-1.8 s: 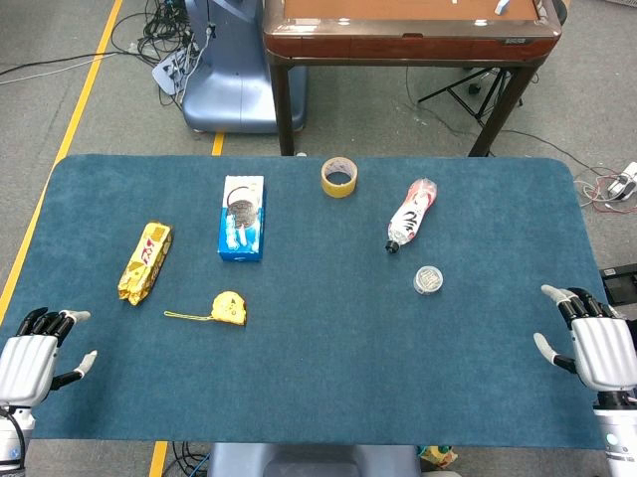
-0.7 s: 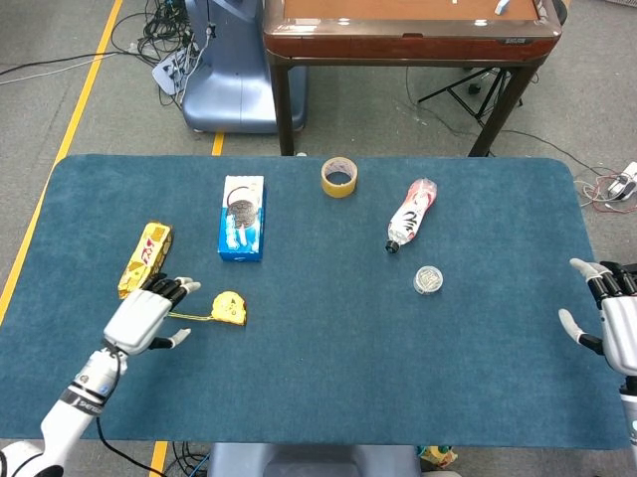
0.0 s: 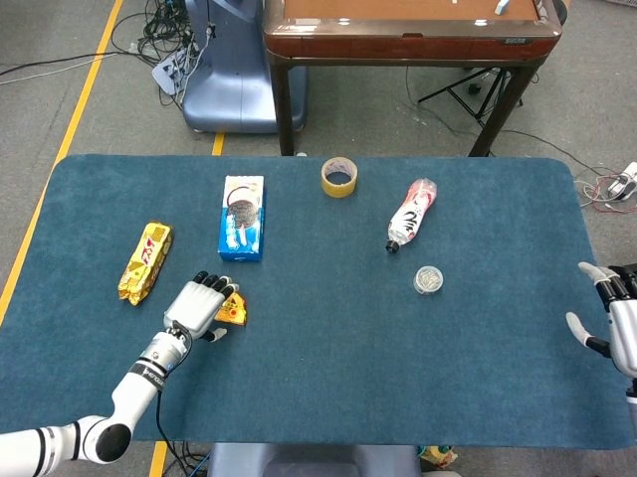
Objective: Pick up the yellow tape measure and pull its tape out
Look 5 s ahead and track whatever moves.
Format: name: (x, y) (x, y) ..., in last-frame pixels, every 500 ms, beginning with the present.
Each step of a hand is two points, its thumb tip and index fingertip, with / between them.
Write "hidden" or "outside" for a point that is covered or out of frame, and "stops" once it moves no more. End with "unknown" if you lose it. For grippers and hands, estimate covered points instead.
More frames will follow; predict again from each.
yellow tape measure: (229, 308) (229, 308) (229, 308) (232, 307) (234, 305) (237, 301) (246, 295) (255, 288) (259, 287) (266, 289) (267, 289)
left hand: (226, 331)/(239, 287) (228, 327)/(238, 284) (231, 324)/(239, 285) (234, 323)/(238, 285) (237, 322)/(237, 284) (241, 319)/(240, 280) (250, 313)/(248, 274) (261, 305)/(255, 267) (265, 304)/(259, 266) (271, 306)/(267, 268) (272, 307)/(268, 268)
right hand: (568, 314)/(579, 264) (568, 314)/(579, 265) (575, 318)/(587, 269) (566, 317)/(577, 268) (538, 314)/(545, 265) (436, 309)/(430, 253) (349, 313)/(336, 248) (306, 310)/(295, 243) (285, 306)/(277, 237) (278, 305)/(269, 237) (276, 303)/(268, 233)

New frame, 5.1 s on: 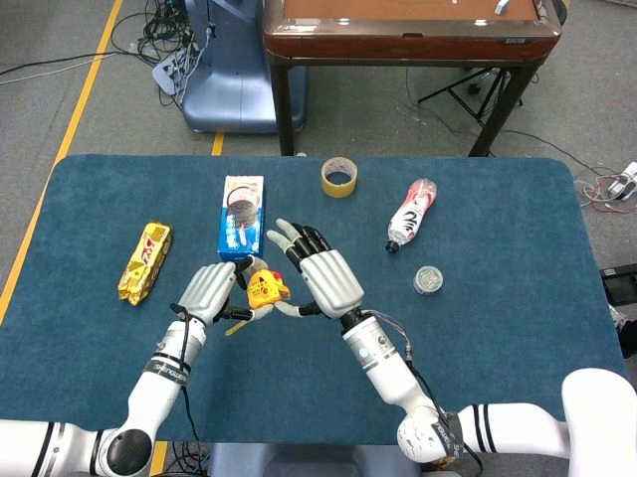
yellow tape measure: (267, 289) (265, 289) (265, 290) (263, 291) (258, 291) (258, 291) (258, 291) (258, 291) (256, 293) (250, 299) (239, 301)
left hand: (272, 307)/(268, 268) (271, 306)/(266, 268) (270, 307)/(264, 269) (267, 308)/(261, 271) (262, 309)/(256, 272) (261, 309)/(255, 272) (260, 308)/(255, 271) (260, 308)/(255, 272) (258, 310)/(254, 274) (252, 317)/(250, 281) (240, 317)/(238, 283)
right hand: (276, 303)/(268, 233) (279, 300)/(271, 229) (282, 288)/(276, 223) (287, 274)/(281, 217) (292, 269)/(285, 216) (294, 268)/(290, 239) (293, 267)/(294, 256) (293, 266)/(295, 260) (294, 265)/(297, 261) (302, 264)/(305, 261) (325, 258)/(329, 254)

